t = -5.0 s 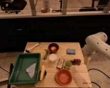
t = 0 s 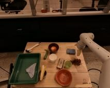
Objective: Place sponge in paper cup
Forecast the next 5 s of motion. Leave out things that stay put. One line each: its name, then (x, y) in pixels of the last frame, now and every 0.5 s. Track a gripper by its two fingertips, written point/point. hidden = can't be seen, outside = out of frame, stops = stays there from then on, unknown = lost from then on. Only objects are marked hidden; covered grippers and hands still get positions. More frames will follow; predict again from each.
robot's right gripper: (77, 56)/(75, 47) (77, 57)/(75, 48) (77, 57)/(74, 48) (77, 57)/(74, 49) (77, 57)/(74, 49) (77, 58)/(73, 49) (75, 57)/(72, 49) (74, 57)/(71, 49) (72, 55)/(71, 52) (72, 53)/(71, 52) (72, 51)/(72, 51)

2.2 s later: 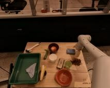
blue sponge: (71, 52) (71, 52) (71, 52) (71, 52) (71, 52) (71, 52) (70, 51) (69, 52) (67, 52) (65, 53) (63, 53)
robot's right gripper: (77, 57)/(73, 49) (76, 58)/(73, 49) (75, 57)/(72, 49) (73, 56)/(71, 50) (72, 54)/(71, 52) (72, 52)/(72, 52) (72, 51)/(71, 50) (71, 49)/(70, 49) (70, 50)/(70, 49) (70, 50)/(69, 50) (68, 51)/(68, 51)

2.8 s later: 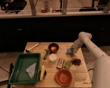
blue sponge: (71, 51) (69, 51) (67, 52) (66, 53) (64, 53) (62, 54) (60, 54) (58, 55) (56, 55) (55, 56) (55, 56)
robot's right gripper: (72, 51)/(72, 51) (71, 50)/(71, 49) (70, 49)/(70, 48) (70, 50)/(69, 49) (69, 51)/(68, 51) (66, 52)/(66, 52) (62, 54)/(62, 53) (59, 55)/(59, 54) (56, 56)/(55, 55) (57, 57)/(54, 54) (57, 58)/(54, 54)

